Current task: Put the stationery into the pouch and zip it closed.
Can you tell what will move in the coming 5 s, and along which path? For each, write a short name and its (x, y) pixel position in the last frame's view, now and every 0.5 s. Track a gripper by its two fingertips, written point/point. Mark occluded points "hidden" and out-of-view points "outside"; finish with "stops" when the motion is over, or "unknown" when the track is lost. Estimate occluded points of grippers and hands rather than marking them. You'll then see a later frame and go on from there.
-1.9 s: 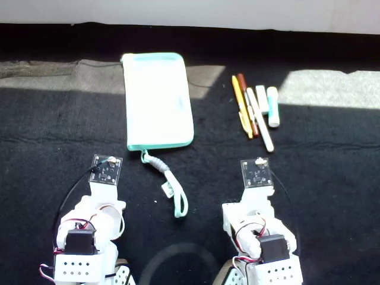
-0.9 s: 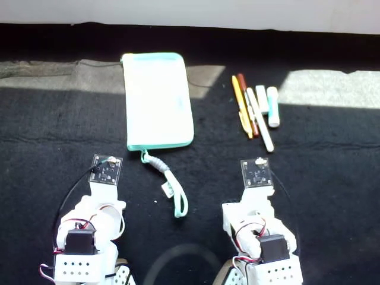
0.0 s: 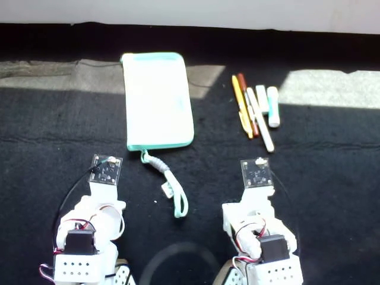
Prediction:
mint zipper pouch: (159, 101) (159, 101) (159, 101) (159, 101) (159, 101) (159, 101) (159, 101) (162, 96) (156, 106) (153, 113) (153, 108)
left gripper: (107, 200)/(101, 199) (107, 200)/(101, 199) (107, 200)/(101, 199) (81, 194)/(75, 196) (49, 209)/(44, 214) (50, 208)/(45, 213) (50, 208)/(45, 213) (52, 195)/(46, 199) (63, 155)/(46, 166) (78, 111)/(47, 113) (114, 121)/(77, 119)
right gripper: (243, 204)/(249, 203) (242, 200)/(249, 199) (229, 188)/(236, 185) (227, 163)/(237, 159) (170, 149)/(186, 140) (149, 164)/(164, 153) (151, 163)/(160, 156) (153, 144)/(160, 139) (159, 136)/(166, 130) (157, 138)/(164, 132) (148, 117)/(155, 111)

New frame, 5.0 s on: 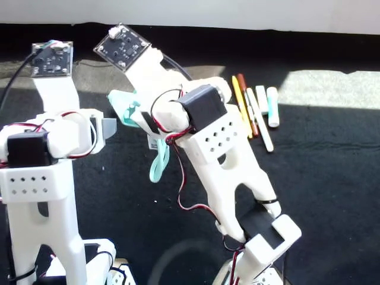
mint zipper pouch: (153, 108) (154, 106) (154, 106) (154, 107) (154, 107) (148, 112) (142, 116) (137, 115) (133, 112) (136, 112) (139, 112)
left gripper: (114, 121)/(77, 119) (109, 106)/(71, 110) (119, 107)/(84, 110) (126, 110)/(89, 113) (129, 115)/(93, 115) (112, 110)/(92, 110) (98, 105)/(91, 106) (93, 107)/(86, 107) (87, 104)/(80, 105) (91, 97)/(84, 97) (96, 95)/(89, 94)
right gripper: (148, 117)/(155, 111) (145, 115)/(153, 109) (146, 115)/(153, 109) (147, 115)/(154, 109) (146, 115)/(153, 109) (150, 113)/(157, 107) (158, 109)/(165, 103) (179, 95)/(186, 90) (190, 87)/(198, 83) (177, 90)/(185, 86) (162, 93)/(170, 89)

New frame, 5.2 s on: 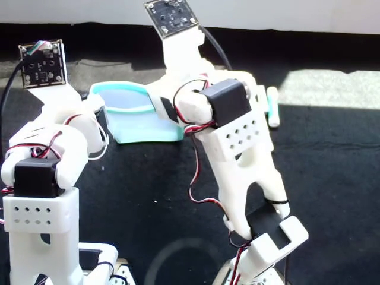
left gripper: (96, 96)/(88, 94) (98, 96)/(90, 94) (104, 85)/(96, 86) (107, 79)/(97, 81) (105, 75)/(88, 76) (100, 57)/(78, 58) (115, 64)/(86, 64) (120, 69)/(88, 68) (118, 73)/(86, 72) (112, 76)/(80, 74) (102, 77)/(70, 74)

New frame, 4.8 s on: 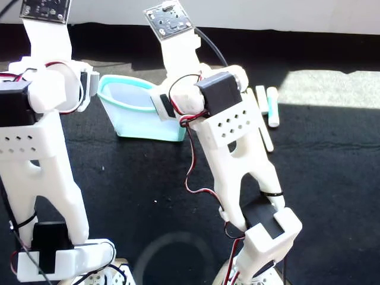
mint zipper pouch: (142, 109) (142, 109) (142, 109) (144, 111) (146, 113) (147, 113) (142, 117) (135, 122) stops
left gripper: (98, 76)/(66, 74) (107, 78)/(75, 75) (118, 85)/(87, 80) (117, 99)/(96, 96) (117, 113)/(104, 111) (120, 121)/(111, 120) (112, 126)/(105, 125) (102, 129)/(95, 130) (101, 134)/(94, 135) stops
right gripper: (164, 97)/(172, 93) (164, 97)/(172, 93) (162, 97)/(170, 94) (165, 97)/(176, 92) (167, 95)/(182, 90) (163, 90)/(184, 81) (195, 93)/(217, 86) (237, 97)/(257, 95) (243, 101)/(261, 99) (236, 104)/(253, 100) (232, 107)/(248, 101)

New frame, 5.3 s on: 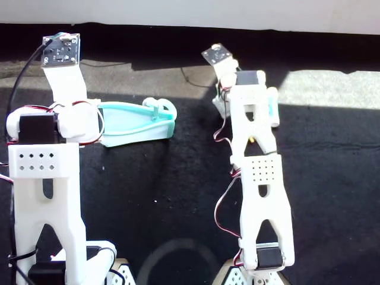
yellow pen: (242, 110) (238, 112) (236, 113) (237, 114) (236, 122) (254, 123) (273, 123) (268, 164) (250, 200) (249, 199) (250, 190)
right gripper: (232, 109)/(246, 101) (226, 106)/(241, 98) (223, 103)/(237, 94) (225, 100)/(237, 91) (224, 106)/(232, 101) (245, 97)/(251, 95) (267, 93)/(274, 92) (261, 134)/(268, 132) (237, 173)/(245, 170) (235, 171)/(242, 168) (238, 161)/(245, 158)

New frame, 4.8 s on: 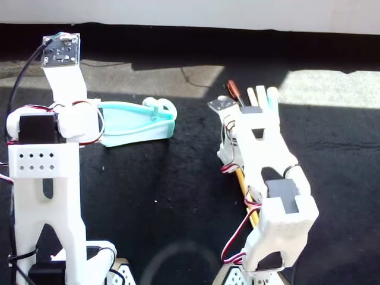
mint zipper pouch: (134, 123) (135, 123) (135, 123) (135, 123) (135, 118) (133, 112) stops
yellow pen: (246, 192) (255, 186) (236, 118) (185, 75) (144, 77) (134, 79) (136, 111) (137, 132) stops
left gripper: (101, 134)/(94, 135) (101, 134)/(94, 135) (101, 134)/(94, 135) (101, 133)/(94, 134) (100, 123)/(93, 123) (99, 109)/(92, 109) (99, 105)/(91, 105) stops
right gripper: (233, 165)/(240, 162) (245, 155)/(252, 153) (237, 87)/(250, 84) (192, 49)/(209, 42) (142, 52)/(158, 43) (121, 56)/(135, 48) (119, 42)/(144, 26) (212, 0)/(240, 0) (240, 99)/(265, 93) (239, 108)/(259, 99) (238, 108)/(254, 98)

